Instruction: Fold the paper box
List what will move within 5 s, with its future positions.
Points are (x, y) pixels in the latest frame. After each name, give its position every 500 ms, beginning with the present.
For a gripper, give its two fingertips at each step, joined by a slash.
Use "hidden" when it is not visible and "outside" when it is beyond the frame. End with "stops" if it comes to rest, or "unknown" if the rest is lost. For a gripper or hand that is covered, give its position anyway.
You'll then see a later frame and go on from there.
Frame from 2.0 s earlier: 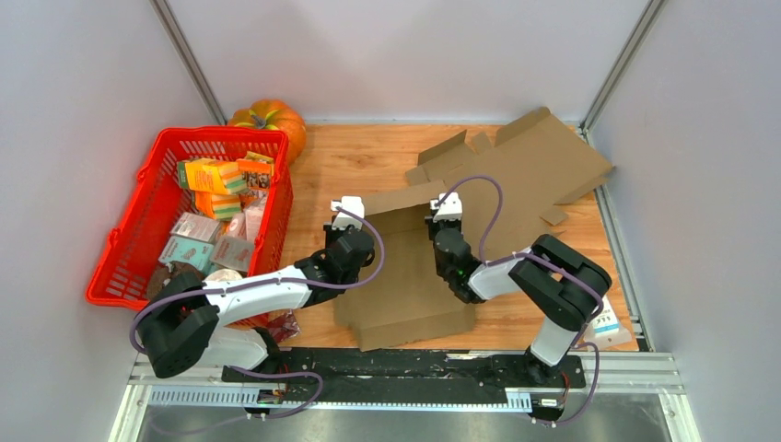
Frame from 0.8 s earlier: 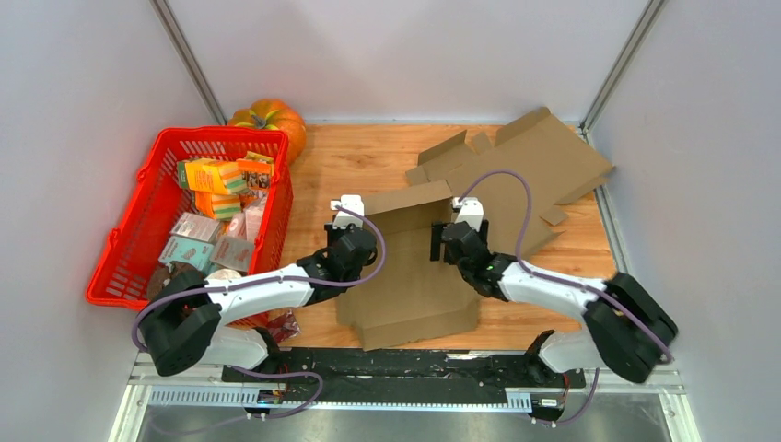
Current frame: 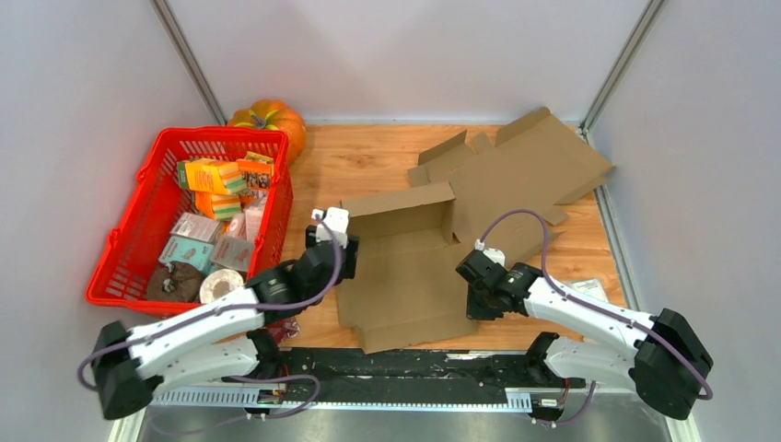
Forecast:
brown cardboard box with lid: (404, 267) (397, 258) (390, 259) (378, 267) (366, 274) (367, 272) (385, 259) (416, 235) (416, 228) (413, 226) (408, 221)
robot's left gripper: (331, 244)/(354, 250) (413, 305)/(419, 333) (419, 314)/(419, 325) (425, 287)/(425, 287) (384, 200)/(384, 200) (374, 191)/(374, 191) (371, 190)/(371, 190) (316, 230)/(336, 221) (286, 301)/(314, 298) (290, 303)/(290, 303) (295, 308)/(295, 308)
robot's right gripper: (471, 315)/(471, 315) (463, 311)/(463, 311) (460, 313)/(460, 313) (491, 220)/(526, 226) (445, 277)/(475, 263) (410, 287)/(442, 264) (443, 254)/(449, 252) (481, 221)/(481, 221) (472, 221)/(472, 221) stops

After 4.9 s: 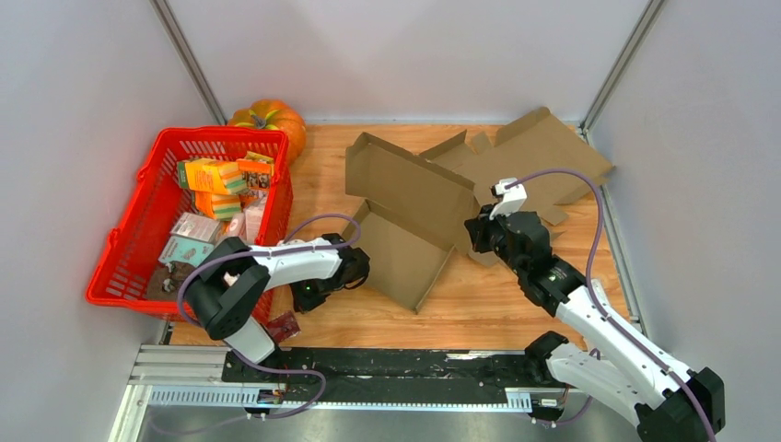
brown cardboard box with lid: (409, 222) (404, 216) (387, 219) (383, 219) (381, 217) (380, 207) (364, 195) (369, 207) stops
robot's left gripper: (295, 308)/(295, 308) (309, 293)/(312, 292) (304, 205)/(331, 202) (324, 159)/(348, 168) (344, 131)/(358, 140) (334, 140)/(334, 140) (311, 145)/(311, 145) (309, 162)/(309, 162) (306, 165)/(306, 165) stops
robot's right gripper: (467, 222)/(467, 222) (464, 223)/(464, 223) (448, 222)/(448, 222) (445, 217)/(445, 217) (444, 218)/(444, 218) (456, 199)/(488, 195) (356, 297)/(359, 292) (275, 319)/(275, 319) (269, 326)/(269, 326) (279, 321)/(279, 321) (350, 312)/(361, 302)

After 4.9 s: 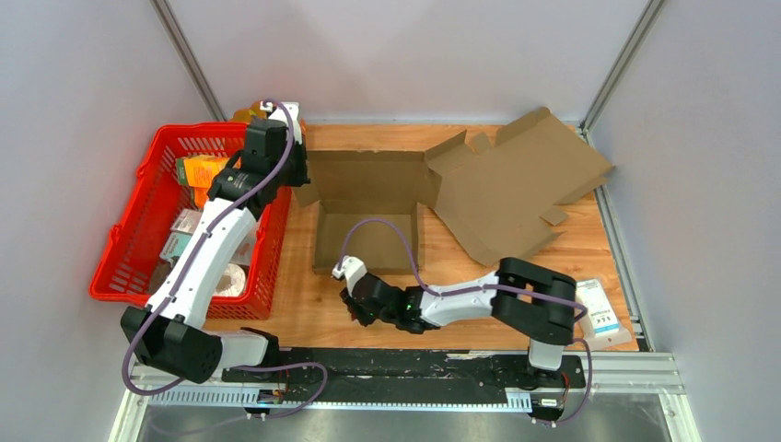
robot's right gripper: (349, 309)/(353, 305) (354, 306)/(386, 290) (362, 302)/(394, 296) (370, 306)/(383, 304) (376, 301)/(384, 299) (366, 305)/(381, 299) (377, 299)/(377, 299) (362, 280)/(398, 273) (360, 303)/(396, 299) (362, 310)/(395, 305) (370, 310)/(393, 306)

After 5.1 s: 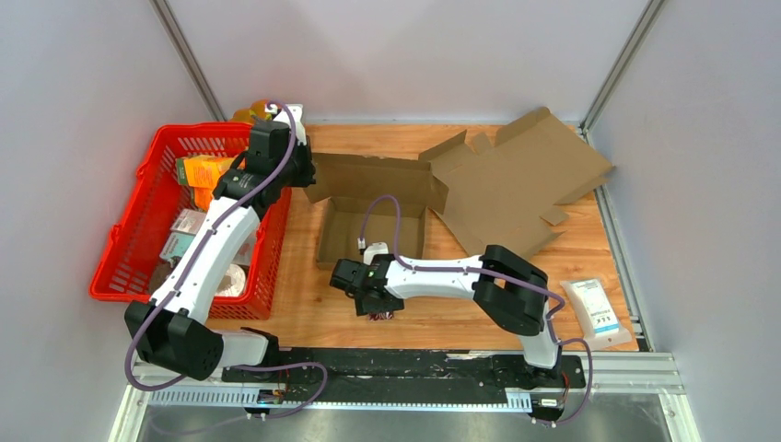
brown cardboard box with lid: (375, 211) (375, 211) (375, 214) (378, 217) (387, 211) (389, 197) (388, 194) (383, 197) (381, 209) (384, 225) (384, 241)
small dark red packet: (379, 308) hidden (370, 261) (376, 259) (387, 255) (385, 249) (380, 247) (372, 249) (375, 258) (387, 262) (392, 256)
robot's left gripper: (314, 170)/(314, 170) (314, 170)/(314, 170) (316, 173)/(316, 173) (320, 173)/(320, 173) (311, 183)/(333, 185) (308, 174)/(330, 177) (313, 139)/(334, 144) (341, 144)/(341, 144) (334, 165)/(334, 165) (334, 187)/(334, 187) (339, 220)/(339, 220)
robot's right gripper: (370, 309)/(392, 306) (369, 304)/(390, 299) (377, 231)/(413, 220) (439, 201)/(474, 187) (447, 183)/(449, 183) (457, 175)/(457, 175) (453, 175)/(453, 175) (446, 174)/(446, 174) (443, 184)/(443, 184) (440, 197)/(440, 197) (433, 233)/(446, 234)

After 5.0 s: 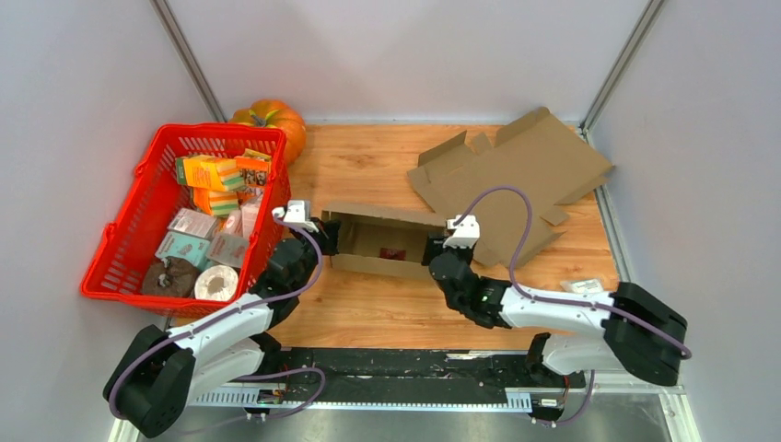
brown cardboard box with lid: (384, 242) (384, 250) (390, 254) (389, 260) (388, 264) (388, 264) (390, 265) (401, 271) (409, 276) stops
robot's left gripper: (340, 220)/(340, 220) (341, 221)/(341, 221) (331, 246)/(344, 246) (330, 258)/(338, 259) (361, 264)/(370, 264) (337, 221)/(359, 221) (336, 228)/(357, 226) (338, 230)/(358, 228) (348, 233)/(366, 230) (354, 253)/(370, 247) (355, 261)/(371, 254)
robot's right gripper: (429, 238)/(452, 239) (445, 274)/(478, 268) (368, 219)/(395, 215) (377, 267)/(395, 268) (419, 264)/(447, 262) (441, 262)/(455, 266) (448, 262)/(462, 268) (452, 256)/(456, 258) (465, 256)/(469, 259) stops

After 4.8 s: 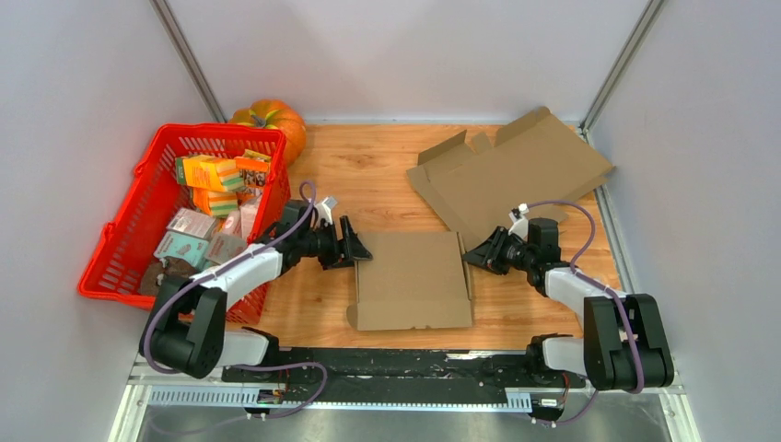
brown cardboard box with lid: (412, 281) (413, 281) (414, 282) (417, 280) (415, 277) (409, 269) (406, 269) (402, 249) (403, 230) (404, 223) (404, 222)
robot's left gripper: (355, 263)/(371, 256) (351, 266)/(368, 258) (357, 268)/(373, 260) (362, 270)/(376, 262) (362, 262)/(373, 257) (360, 243)/(369, 239) (359, 237)/(366, 233) (342, 239)/(360, 234) (334, 257)/(351, 251) (359, 252)/(370, 236) (382, 247)/(391, 230)
robot's right gripper: (463, 256)/(466, 258) (463, 255)/(466, 258) (464, 255)/(467, 257) (465, 252)/(470, 257) (459, 255)/(468, 262) (456, 265)/(461, 269) (455, 265)/(459, 270) (457, 251)/(457, 251) (457, 240)/(457, 240) stops

